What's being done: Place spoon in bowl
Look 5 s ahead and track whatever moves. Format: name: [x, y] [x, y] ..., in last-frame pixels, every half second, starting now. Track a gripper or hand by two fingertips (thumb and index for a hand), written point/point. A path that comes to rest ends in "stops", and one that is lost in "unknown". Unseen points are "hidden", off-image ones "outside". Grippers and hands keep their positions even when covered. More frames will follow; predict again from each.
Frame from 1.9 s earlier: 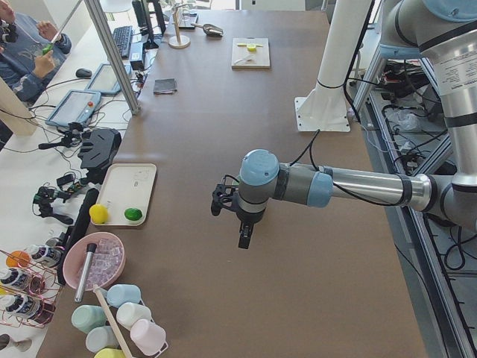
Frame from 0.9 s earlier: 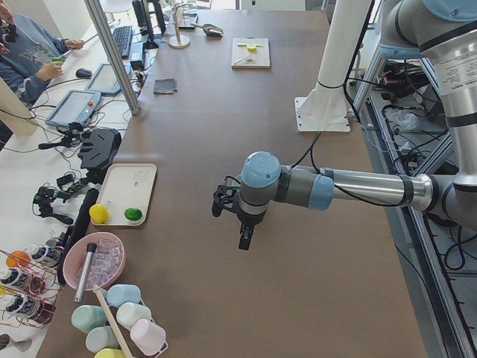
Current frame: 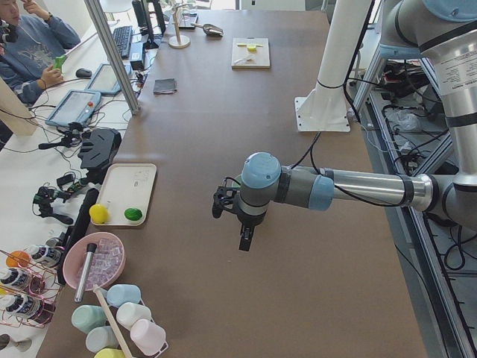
light green bowl: [248, 189] [248, 189] [248, 189] [248, 189] [248, 189] [248, 189] [248, 189] [248, 189] [244, 176] [241, 162] [242, 135]
hand on the right: [26, 7]/[22, 2] [27, 7]/[25, 2] [27, 6]/[24, 1] [27, 10]/[22, 5] [26, 14]/[21, 9] stops
robot's left gripper: [243, 247]/[248, 221] [243, 247]/[248, 221] [243, 246]/[248, 221] [240, 235]/[245, 211] [239, 212]/[244, 191] [238, 207]/[244, 188] [238, 202]/[244, 185] [239, 206]/[244, 192] [241, 200]/[242, 198] [240, 184]/[240, 183] [238, 144]/[238, 143]
robot's right gripper: [254, 6]/[252, 1] [254, 6]/[252, 0] [254, 5]/[251, 0] [252, 5]/outside [252, 11]/[248, 6] [252, 20]/[247, 16] [251, 26]/[246, 22] [252, 29]/[246, 25] [252, 30]/[246, 26] [249, 34]/[244, 29] [249, 44]/[243, 39]

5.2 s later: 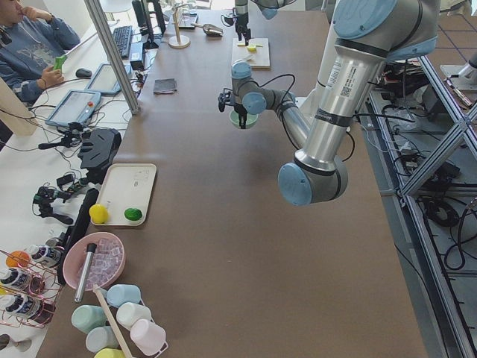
light green bowl: [244, 117] [246, 110] [248, 104] [248, 105] [248, 105] [249, 105] [250, 106] [250, 106] [250, 106] [250, 106] hidden
hand on the right: [25, 17]/[21, 11] [26, 17]/[21, 11] [26, 17]/[22, 11] [27, 17]/[23, 11] [28, 18]/[23, 12] [28, 18]/[23, 12] [28, 18]/[23, 12] [28, 18]/[23, 12] [28, 18]/[23, 12] [28, 18]/[22, 12] [34, 37]/[30, 37]
robot's left gripper: [243, 129]/[243, 128] [250, 113]/[250, 113] [248, 113]/[248, 113] [249, 114]/[249, 114] [249, 114]/[249, 114] [249, 114]/[249, 114] [250, 115]/[250, 114] [250, 115]/[250, 114] [250, 114]/[251, 104] [248, 117]/[249, 103] [240, 129]/[243, 115]
robot's right gripper: [248, 47]/[242, 42] [246, 52]/[240, 47] [243, 58]/[237, 54] [243, 60]/[238, 56] [244, 62]/[239, 58] [243, 62]/[240, 59] [243, 62]/[241, 60] [243, 61]/[242, 60] [242, 61]/[240, 60] [236, 65]/[235, 64] [235, 75]/[235, 74]

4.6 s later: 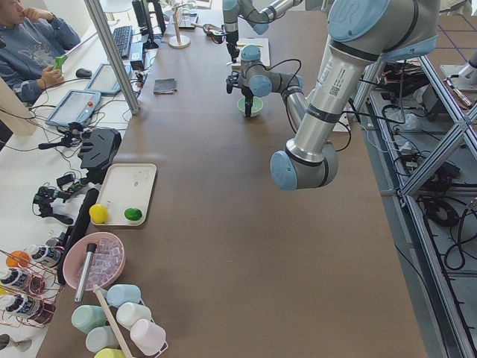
white spoon: [238, 61] hidden hidden hidden hidden hidden hidden hidden hidden [244, 104] [244, 104]
hand on the right: [28, 18]/[22, 12] [35, 40]/[31, 41] [44, 54]/[42, 59] [57, 56]/[58, 60] stops
robot's left gripper: [247, 118]/[249, 104] [239, 132]/[242, 117] [232, 142]/[238, 127] [232, 143]/[237, 128] [232, 143]/[237, 128] [231, 144]/[237, 129] [231, 143]/[236, 128] [221, 155]/[228, 140] [211, 192]/[222, 175] [219, 233]/[231, 212] [224, 245]/[235, 222]
robot's right gripper: [235, 66]/[234, 65] [236, 77]/[235, 76] [240, 90]/[240, 88] [240, 95]/[241, 94] [240, 96]/[241, 95] [241, 98]/[243, 96] [241, 93]/[246, 87] [240, 66]/[243, 60] [239, 41]/[238, 35] [241, 22]/[239, 17] [242, 15]/[239, 9]

